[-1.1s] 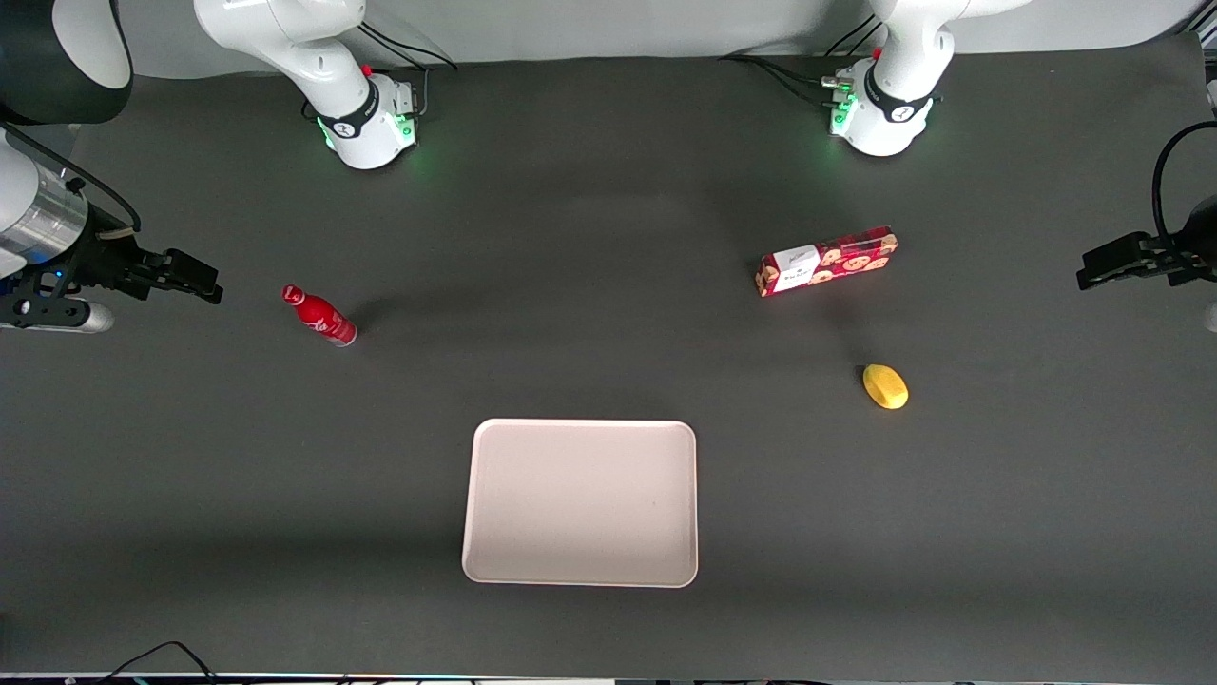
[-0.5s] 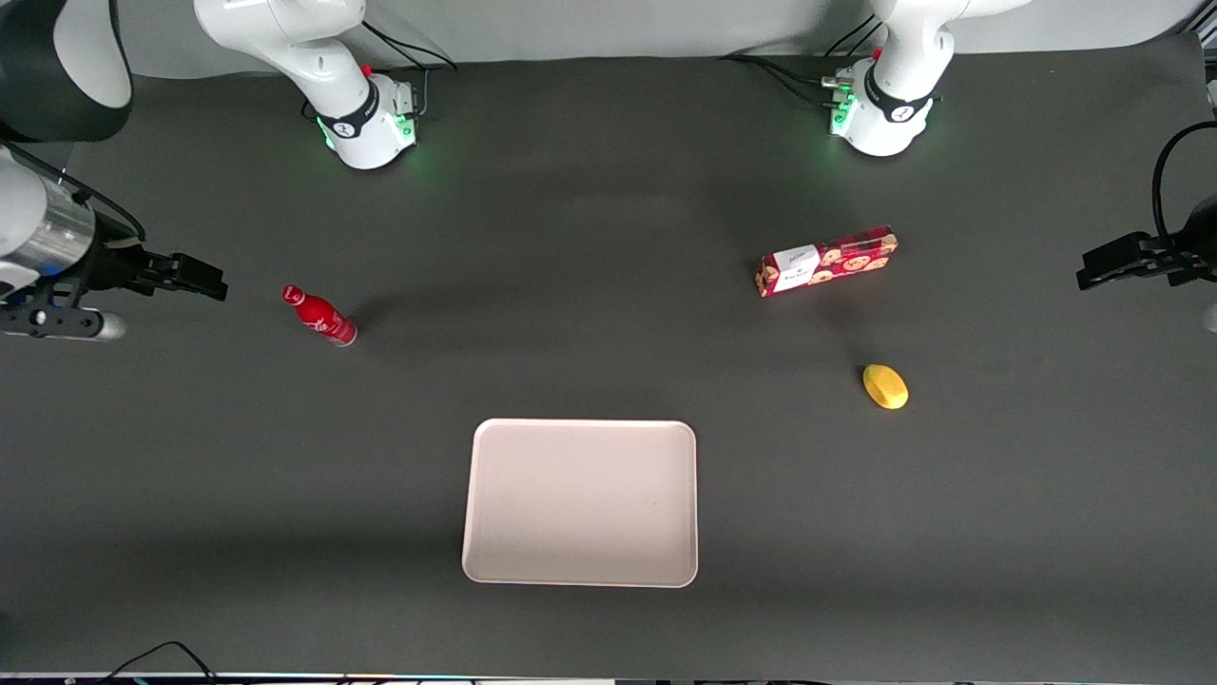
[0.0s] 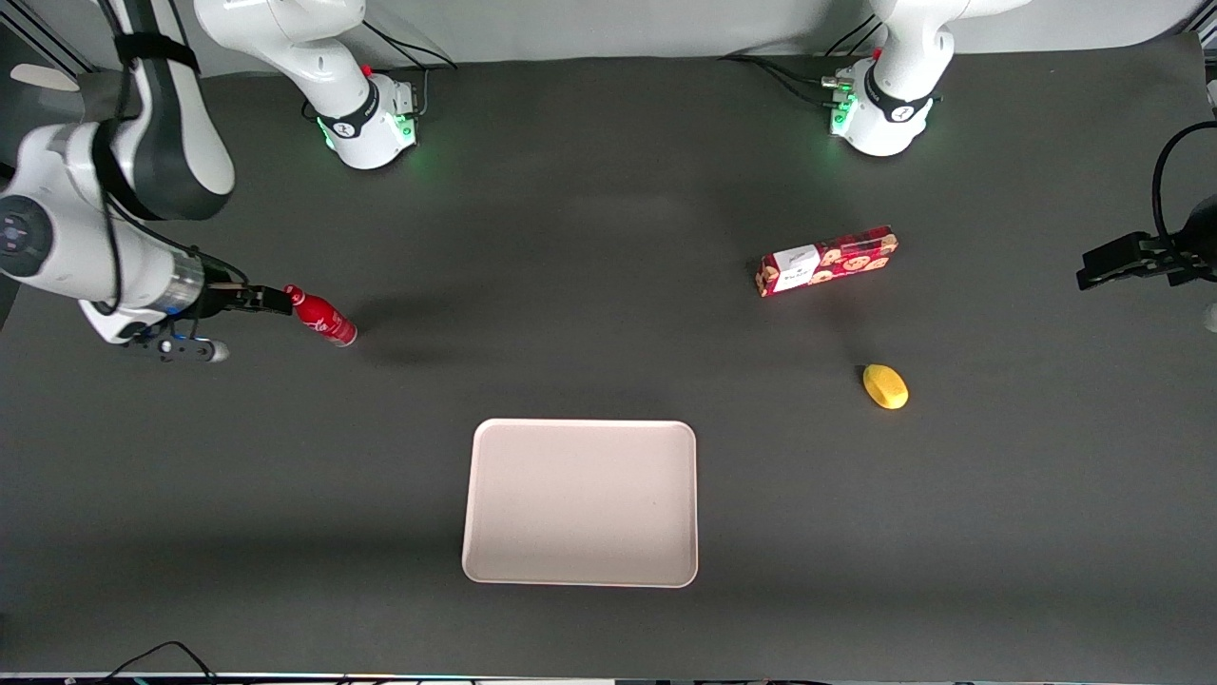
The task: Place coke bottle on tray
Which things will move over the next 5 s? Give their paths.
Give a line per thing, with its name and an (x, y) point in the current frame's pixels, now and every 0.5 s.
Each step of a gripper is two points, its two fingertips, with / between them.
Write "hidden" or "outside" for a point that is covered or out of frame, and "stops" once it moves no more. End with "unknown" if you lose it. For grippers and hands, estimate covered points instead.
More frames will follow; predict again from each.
red coke bottle: (321, 318) (321, 318) (322, 318) (307, 315) (251, 289) (278, 287) (426, 358) (475, 440) (492, 501) (496, 510) (496, 510)
gripper: (233, 304)/(289, 309) (268, 302)/(319, 307) (290, 301)/(315, 303) (288, 300)/(306, 301) (197, 270)/(218, 271) (196, 209)/(222, 208) (402, 307)/(425, 309) (438, 441)/(459, 445) (467, 472)/(485, 476) (448, 470)/(497, 483) (373, 407)/(439, 419)

